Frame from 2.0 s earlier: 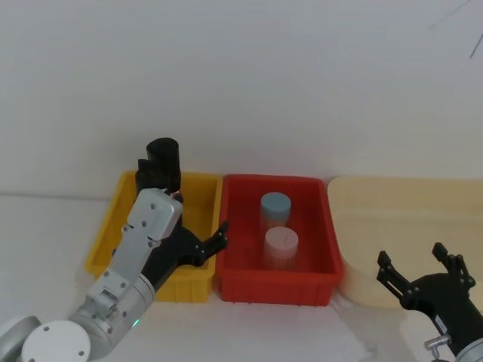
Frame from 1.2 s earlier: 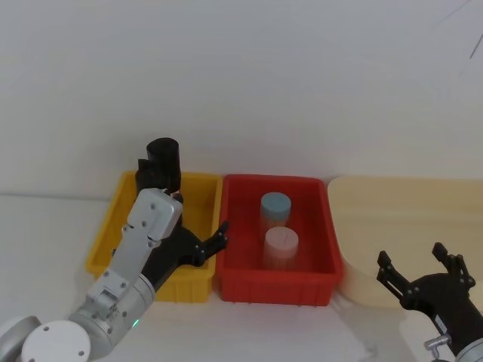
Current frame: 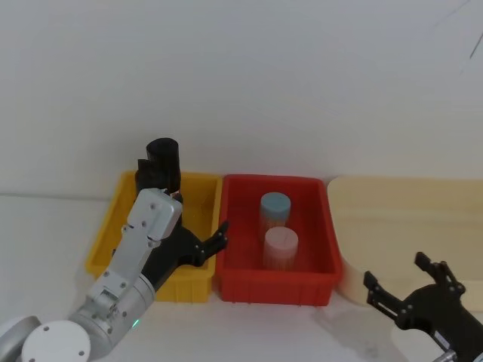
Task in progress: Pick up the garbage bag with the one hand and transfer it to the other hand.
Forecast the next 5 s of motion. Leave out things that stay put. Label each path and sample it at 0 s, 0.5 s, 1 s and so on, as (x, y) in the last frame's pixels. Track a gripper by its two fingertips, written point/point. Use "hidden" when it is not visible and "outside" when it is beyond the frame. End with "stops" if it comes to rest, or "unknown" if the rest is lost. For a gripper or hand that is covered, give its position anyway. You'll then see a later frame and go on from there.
pink-lidded toothpick jar: (281, 250) (281, 250) (281, 250) (281, 250) (281, 250) (281, 249) (283, 247) (299, 230) (325, 202) (382, 179) (406, 190)
robot's right gripper: (367, 276)/(416, 256) (322, 277)/(365, 251) (295, 263)/(336, 237) (276, 255)/(316, 230) (264, 250)/(302, 226) (261, 248)/(298, 225) (263, 245)/(294, 225) (267, 240)/(292, 225) (303, 195)/(330, 180) (377, 150)/(408, 139) (396, 176)/(426, 167)

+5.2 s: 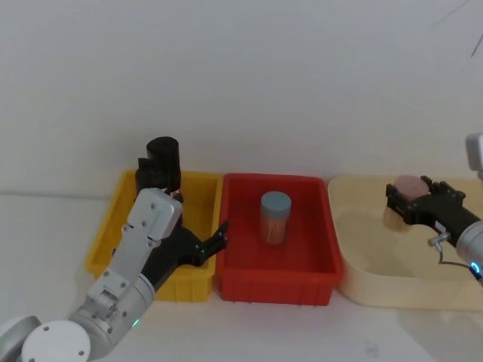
pink-lidded toothpick jar: (405, 204) (398, 231) stops
robot's left gripper: (183, 192)/(228, 220) (183, 192)/(228, 220) (183, 192)/(228, 220) (187, 194)/(231, 223) (187, 193)/(231, 226) (157, 201)/(203, 231) (118, 208)/(167, 233) (117, 195)/(163, 219) (135, 176)/(178, 200) (149, 172)/(188, 194) (161, 175)/(184, 187)
robot's right gripper: (389, 188)/(419, 180) (376, 205)/(418, 192) (377, 207)/(420, 195) (384, 208)/(429, 196) stops

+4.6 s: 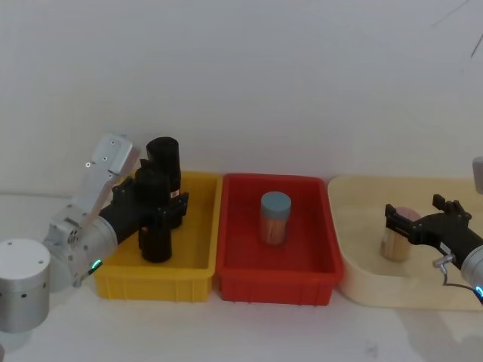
black garbage bag roll: (154, 212) (159, 211) (170, 197) (187, 161) (225, 148) (264, 159) (283, 163) (289, 163) stops
robot's left gripper: (151, 173)/(188, 192) (162, 175)/(184, 187) (172, 170)/(192, 181) (189, 118)/(209, 131) (230, 103)/(250, 117) (278, 125)/(295, 140) (296, 127)/(314, 142) (302, 127)/(319, 142) stops
robot's right gripper: (387, 209)/(432, 197) (387, 209)/(432, 197) (387, 209)/(432, 197) (387, 209)/(432, 197) (387, 209)/(432, 197) (387, 209)/(432, 197) (382, 209)/(427, 196) (353, 211)/(395, 194) (319, 217)/(359, 197) (306, 206)/(347, 191) (297, 206)/(337, 191)

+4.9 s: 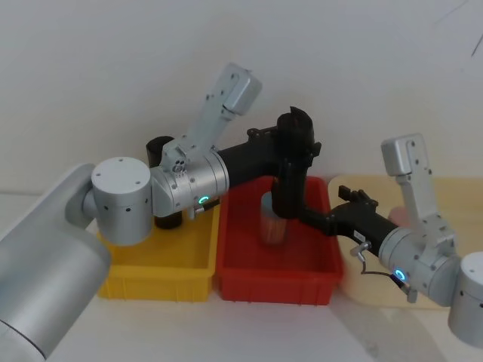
black garbage bag roll: (292, 164) (292, 164) (292, 164) (292, 164) (292, 164) (291, 163) (288, 163) (299, 162) (341, 164) (401, 167) (467, 170)
robot's left gripper: (304, 127)/(321, 142) (304, 127)/(321, 142) (304, 128)/(321, 142) (304, 128)/(321, 142) (304, 128)/(321, 142) (304, 127)/(321, 142) (304, 127)/(321, 142) (299, 122)/(328, 148) (295, 120)/(330, 151) stops
robot's right gripper: (297, 204)/(338, 190) (293, 212)/(333, 194) (283, 211)/(323, 191) (269, 203)/(309, 184) (254, 190)/(294, 173) (253, 183)/(285, 170) (258, 179)/(277, 172) (267, 178)/(286, 171) (310, 179)/(329, 174) (372, 176)/(393, 172) (447, 175)/(471, 173)

